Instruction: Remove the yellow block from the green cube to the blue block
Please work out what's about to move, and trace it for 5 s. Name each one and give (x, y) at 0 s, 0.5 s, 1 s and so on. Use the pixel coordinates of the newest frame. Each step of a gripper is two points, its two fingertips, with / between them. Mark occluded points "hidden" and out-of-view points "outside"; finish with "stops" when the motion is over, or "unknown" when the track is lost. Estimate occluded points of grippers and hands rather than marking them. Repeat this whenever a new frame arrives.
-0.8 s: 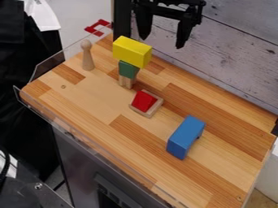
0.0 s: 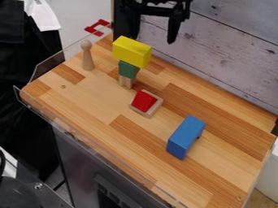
yellow rectangular block: (132, 52) (132, 52) (132, 52) (132, 52) (132, 52) (135, 49) (139, 43) (144, 37) (157, 43) (166, 79) (175, 102)
black robot gripper: (134, 39)/(170, 43) (132, 38)/(163, 34) (129, 39)/(153, 29) (125, 42)/(146, 30) (124, 47)/(144, 35) (126, 50)/(147, 39) (129, 47)/(151, 38) (133, 44)/(155, 37) (143, 53)/(169, 50) (152, 86)/(177, 93) (161, 104)/(182, 119)

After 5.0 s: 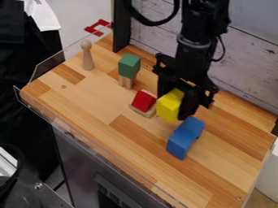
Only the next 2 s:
yellow rectangular block: (175, 102) (181, 114) (183, 125) stops
black robot gripper: (161, 104)/(182, 119) (167, 116)/(189, 132) (167, 127)/(189, 143) (168, 128)/(191, 144) (162, 116)/(197, 136)

